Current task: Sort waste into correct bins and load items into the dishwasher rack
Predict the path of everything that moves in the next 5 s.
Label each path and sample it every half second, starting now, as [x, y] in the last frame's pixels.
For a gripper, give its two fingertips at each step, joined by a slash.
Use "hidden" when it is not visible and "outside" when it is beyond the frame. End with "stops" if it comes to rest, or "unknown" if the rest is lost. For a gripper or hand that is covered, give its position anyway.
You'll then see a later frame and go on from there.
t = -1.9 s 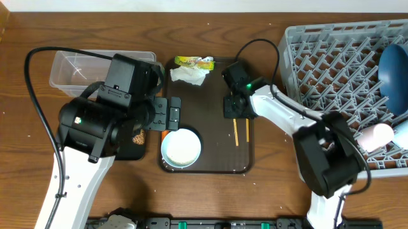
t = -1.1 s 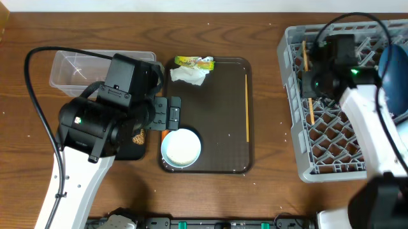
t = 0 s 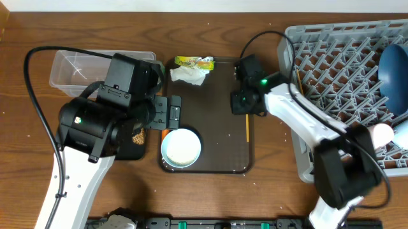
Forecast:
wooden chopstick: [247, 108] [247, 108] [247, 108] [247, 108] [244, 109] [256, 86] [302, 81] [306, 98] [304, 102] stops
robot's left gripper: [138, 98]/[176, 107] [138, 98]/[176, 107] [138, 98]/[176, 107] [138, 98]/[176, 107] [138, 98]/[176, 107] [138, 98]/[176, 107] [138, 98]/[176, 106] [144, 91]/[181, 99] [177, 60]/[207, 71] [200, 58]/[223, 72] [209, 61]/[209, 62]
robot's right gripper: [235, 107]/[244, 107] [237, 109]/[245, 110] [233, 109]/[245, 110] [239, 107]/[250, 107] [241, 109]/[242, 109] [252, 90]/[252, 90] [314, 82]/[314, 82] [298, 92]/[314, 92] [309, 75]/[330, 76] [305, 84]/[324, 87] [305, 86]/[323, 89]

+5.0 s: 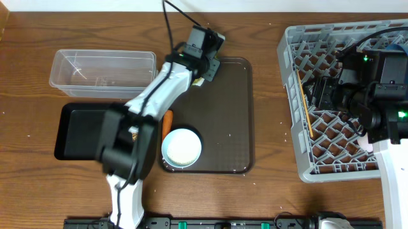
yellow-green wrapper: [194, 67] hidden [126, 65] [127, 70] [129, 75] [129, 80] [129, 80] [130, 80] [132, 80] hidden [126, 73]
crumpled white napkin: [189, 74] [189, 74] [189, 74] hidden hidden hidden hidden hidden hidden hidden [131, 82]
robot's left gripper: [209, 61]/[209, 62] [138, 49]/[139, 49] [118, 51]/[119, 50] [122, 48]/[137, 34] [187, 53]/[208, 65] [188, 68]/[201, 76] [194, 78]/[194, 79] [161, 50]/[162, 51] [124, 62]/[147, 69] [155, 88]/[173, 94] [163, 117]/[178, 120]
robot's right gripper: [305, 86]/[323, 89] [305, 86]/[323, 89] [305, 90]/[323, 93] [304, 91]/[323, 94] [304, 90]/[324, 93] [304, 90]/[324, 93] [304, 90]/[323, 93] [304, 92]/[323, 95] [303, 93]/[324, 96] stops

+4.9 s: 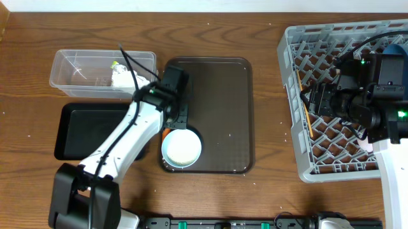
orange carrot: [166, 130] [166, 130] [172, 127] [170, 125] [150, 129] [119, 135] [113, 139] stops
light blue bowl: [181, 148] [182, 153] [189, 150] [191, 150] stops
white rice: [182, 149] [183, 153] [190, 150] [192, 150] [193, 149] [193, 149] [193, 149] [193, 149] [193, 149] [193, 149] hidden
robot's left gripper: [163, 117]/[179, 121] [160, 124]/[175, 126] [169, 120]/[176, 122] [172, 118]/[178, 119] [141, 117]/[147, 117] [101, 138]/[105, 134] [94, 140]/[104, 122] [127, 127]/[148, 118] [162, 138]/[177, 143] [167, 141]/[177, 144] [177, 136]/[187, 141]

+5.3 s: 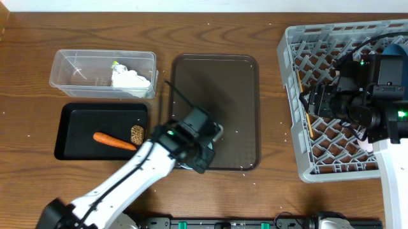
light blue bowl: [193, 149] [193, 149] [193, 149] [193, 149] [193, 149] [193, 149] [191, 145] [168, 126] [140, 119] [136, 117] [128, 117]
white rice: hidden hidden hidden hidden hidden hidden [191, 146] [167, 127] [136, 125] [130, 127] [128, 126]
robot's left gripper: [197, 154]/[206, 162] [202, 161]/[209, 168] [205, 162]/[206, 162] [203, 157]/[208, 162] [208, 161]/[210, 163] [207, 163]/[207, 164] [212, 151]/[213, 152] [182, 129]/[183, 130] [135, 111]/[135, 111] [135, 116]/[136, 116] [123, 113]/[124, 112]

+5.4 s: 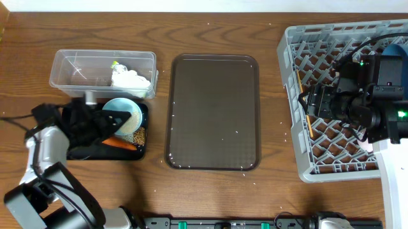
light blue bowl: [122, 116] [123, 116] [122, 115] [122, 113] [119, 110] [117, 109] [115, 108] [122, 118] [125, 119] [122, 114] [122, 116]
robot's left gripper: [133, 120]/[136, 119] [135, 110]/[143, 109] [126, 106]/[134, 104] [128, 103]/[135, 101] [132, 102]/[135, 101] [129, 100]/[135, 99] [133, 102]/[133, 102] [139, 107]/[140, 107] [132, 115]/[132, 115] [135, 117]/[135, 117] [127, 117]/[127, 117]

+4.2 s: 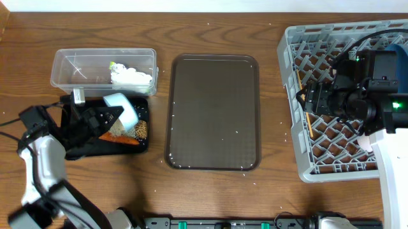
light blue bowl: [121, 113] [122, 115] [123, 116] [123, 118] [124, 119] [125, 119] [127, 121] [128, 123] [137, 115] [167, 81] [214, 49]
robot's left gripper: [128, 112]/[128, 112] [133, 117]/[133, 117] [128, 118]/[128, 118] [128, 119]/[128, 119] [128, 118]/[128, 118] [129, 118]/[129, 118] [132, 119]/[132, 119] [132, 120]/[132, 120] [138, 116]/[138, 116] [158, 73]/[158, 74] [220, 44]/[220, 44]
robot's right gripper: [298, 96]/[324, 100] [298, 98]/[323, 103] [298, 98]/[323, 103] [298, 98]/[323, 102] [298, 97]/[323, 102] [298, 96]/[323, 101] [298, 96]/[324, 101] [298, 96]/[324, 101] [298, 94]/[324, 99] [300, 90]/[326, 94] [338, 94]/[369, 107]

